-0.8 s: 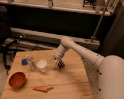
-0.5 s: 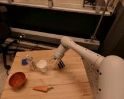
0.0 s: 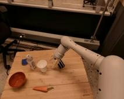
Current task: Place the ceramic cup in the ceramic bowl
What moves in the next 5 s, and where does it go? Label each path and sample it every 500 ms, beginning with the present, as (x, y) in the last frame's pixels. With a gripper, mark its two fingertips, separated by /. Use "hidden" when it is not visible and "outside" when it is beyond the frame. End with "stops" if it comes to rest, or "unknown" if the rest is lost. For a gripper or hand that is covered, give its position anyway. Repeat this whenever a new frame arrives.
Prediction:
white cup: (42, 66) (42, 66) (42, 66) (42, 66) (42, 66) (42, 66) (42, 67) (40, 67) (36, 69) (28, 73) (18, 70)
red-brown ceramic bowl: (17, 80) (17, 80) (17, 80) (17, 80) (17, 80) (17, 80) (17, 80) (17, 80) (17, 80) (17, 80) (15, 80)
robot's right gripper: (52, 68)/(48, 60) (52, 68)/(48, 60) (52, 68)/(48, 60) (52, 68)/(47, 60) (49, 68)/(44, 60) (47, 71)/(40, 64) (42, 73)/(40, 71) (41, 71)/(41, 71) (39, 72)/(38, 71) (32, 75)/(32, 75) (23, 72)/(22, 72)

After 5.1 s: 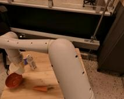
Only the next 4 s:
white cup: (16, 69) (10, 65) (12, 71) (13, 74) (14, 74) (15, 73) (12, 72) (10, 78) (12, 79)
robot's right gripper: (22, 71)/(21, 71) (15, 69)/(14, 69) (18, 77)/(16, 77) (18, 77)/(16, 77) (19, 77)/(17, 77) (21, 75)/(19, 75) (17, 75)/(16, 75) (18, 81)/(11, 81) (23, 79)/(7, 81)

